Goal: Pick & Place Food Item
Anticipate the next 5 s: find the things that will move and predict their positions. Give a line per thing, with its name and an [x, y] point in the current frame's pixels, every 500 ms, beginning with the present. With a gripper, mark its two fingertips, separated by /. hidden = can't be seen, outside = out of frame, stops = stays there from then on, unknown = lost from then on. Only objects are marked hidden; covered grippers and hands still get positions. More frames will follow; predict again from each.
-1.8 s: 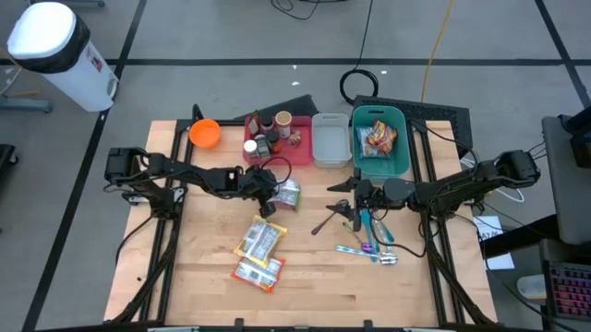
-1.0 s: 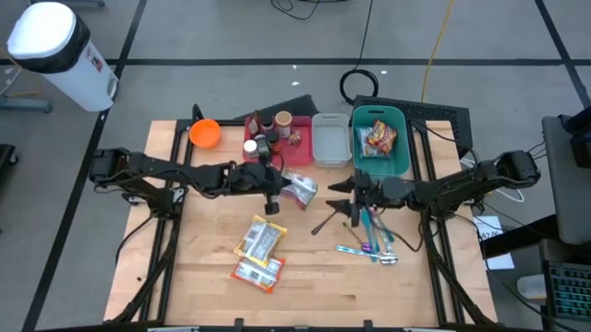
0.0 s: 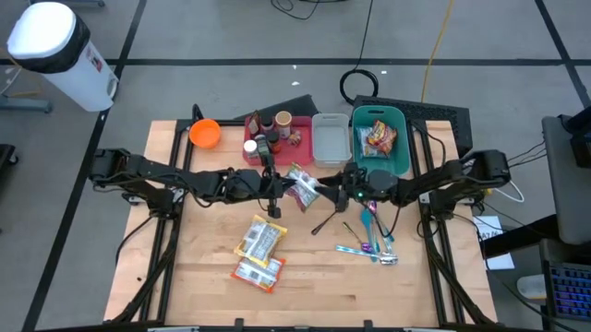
pink and silver snack bag: [302, 188] [302, 188] [302, 190] [320, 185] [348, 159] [373, 136] [376, 131] [379, 126] stops
robot's left gripper: [298, 180]/[298, 181] [297, 179]/[297, 180] [295, 174]/[298, 184] [287, 166]/[294, 189] [285, 170]/[291, 194] [285, 171]/[290, 194] [285, 171]/[291, 194] [285, 170]/[291, 194] [284, 171]/[290, 194] [275, 200]/[275, 221] [260, 220]/[264, 240]
robot's right gripper: [314, 187]/[316, 180] [315, 189]/[315, 189] [315, 188]/[315, 188] [325, 177]/[325, 177] [356, 145]/[356, 145] [383, 120]/[383, 120] [384, 112]/[384, 112] [364, 118]/[372, 114] [351, 133]/[361, 123] [346, 207]/[339, 189] [338, 214]/[336, 194]

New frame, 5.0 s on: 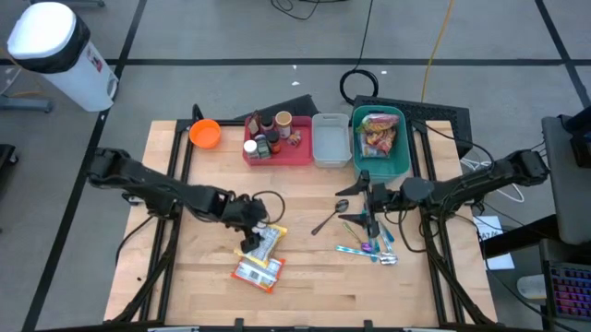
yellow snack bag: [260, 241] [261, 242] [262, 241] [269, 235] [283, 223] [297, 209] [298, 184] [298, 180] [298, 181] [298, 181] [305, 185]
robot's left gripper: [260, 220]/[264, 240] [259, 225]/[265, 243] [260, 229]/[264, 239] [269, 227]/[269, 233] [280, 216]/[280, 216] [295, 206]/[295, 207] [294, 181]/[294, 182] [294, 180]/[294, 181] [294, 180]/[294, 181] [294, 181]/[294, 181] [294, 181]/[296, 190]
robot's right gripper: [338, 214]/[336, 194] [338, 214]/[336, 194] [338, 213]/[336, 193] [338, 213]/[336, 193] [338, 213]/[336, 193] [336, 208]/[336, 189] [332, 199]/[335, 181] [318, 186]/[321, 173] [308, 187]/[311, 175] [308, 183]/[309, 179] [309, 181]/[309, 181]

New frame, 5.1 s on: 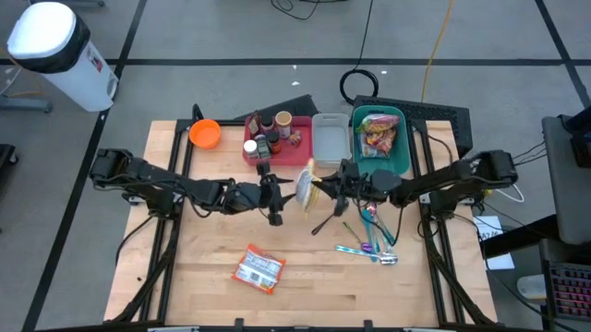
yellow snack bag: [307, 186] [340, 157] [378, 145] [378, 155] [384, 153] [380, 156] [381, 162] stops
robot's left gripper: [294, 180]/[297, 193] [293, 180]/[297, 199] [293, 180]/[297, 199] [291, 181]/[295, 200] [291, 181]/[295, 199] [291, 178]/[296, 196] [291, 178]/[296, 196] [292, 186]/[295, 204] [276, 236]/[270, 254] [276, 254]/[269, 271] [275, 255]/[272, 271]
robot's right gripper: [311, 179]/[311, 179] [345, 149]/[345, 149] [377, 139]/[377, 139] [381, 144]/[381, 144] [386, 143]/[386, 143] [375, 150]/[376, 150] [372, 150]/[383, 146] [363, 154]/[376, 147] [363, 154]/[376, 148] [362, 154]/[375, 147] [355, 160]/[366, 152]

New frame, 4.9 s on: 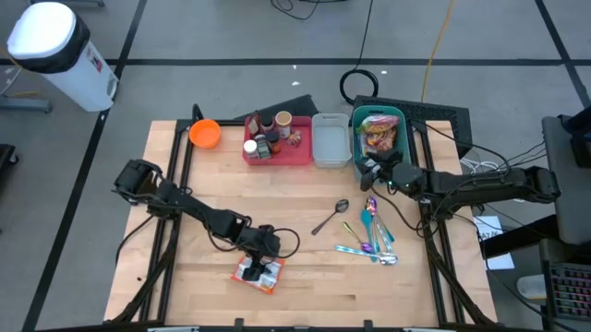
orange snack bag: [259, 269] [266, 257] [282, 237] [299, 209] [308, 197] [310, 195] [312, 193] [325, 183] [345, 169] [365, 155] [370, 152]
robot's left gripper: [275, 256]/[271, 273] [278, 252]/[277, 258] [292, 230]/[292, 232] [307, 193]/[307, 194] [306, 191]/[306, 193] [305, 192]/[305, 194] [305, 187]/[306, 195] [302, 183]/[304, 203] stops
robot's right gripper: [355, 160]/[366, 152] [355, 159]/[365, 151] [348, 164]/[356, 155] [338, 173]/[343, 163] [312, 190]/[314, 179] [306, 193]/[308, 186] [307, 189]/[307, 188] [328, 178]/[328, 178] [369, 151]/[369, 151] [376, 150]/[376, 150] [378, 150]/[378, 150]

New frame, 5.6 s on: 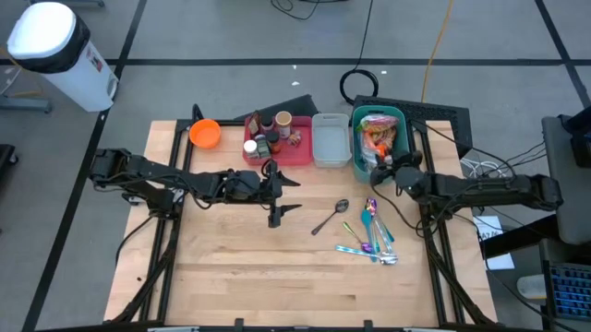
dark metal spoon: [331, 216] [331, 216] [331, 216] [331, 216] [331, 216] [332, 217] [330, 210] [316, 189] [297, 172] [296, 174] [295, 177]
robot's left gripper: [301, 185]/[302, 205] [300, 186]/[302, 205] [318, 199]/[321, 217] [330, 208]/[333, 224] [327, 209]/[331, 223] [329, 220]/[329, 221] [325, 213]/[325, 213] [313, 187]/[313, 187] [299, 171]/[299, 171] [297, 173]/[297, 174] [295, 178]/[295, 178]
robot's right gripper: [376, 153]/[387, 148] [377, 150]/[388, 144] [370, 166]/[377, 154] [363, 179]/[371, 163] [364, 173]/[373, 158] [364, 173]/[373, 158] [364, 173]/[373, 158] [364, 173]/[373, 159] [354, 172]/[362, 158] [321, 177]/[327, 164] [305, 174]/[311, 164]

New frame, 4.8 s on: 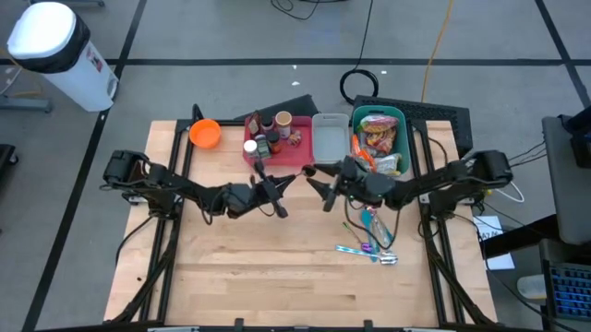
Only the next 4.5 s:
dark metal spoon: [295, 177] [295, 178] hidden hidden hidden hidden [319, 142] stops
robot's left gripper: [295, 176]/[296, 176] [295, 178]/[295, 178] [293, 178]/[297, 186] [287, 183]/[293, 204] stops
robot's right gripper: [307, 177]/[313, 165] [306, 172]/[308, 169] [306, 173]/[306, 173] [324, 136]/[324, 136] [333, 118]/[333, 118] [327, 134]/[327, 134] [322, 132]/[325, 126] [321, 137]/[327, 122] [337, 177]/[342, 161] [347, 219]/[349, 203]

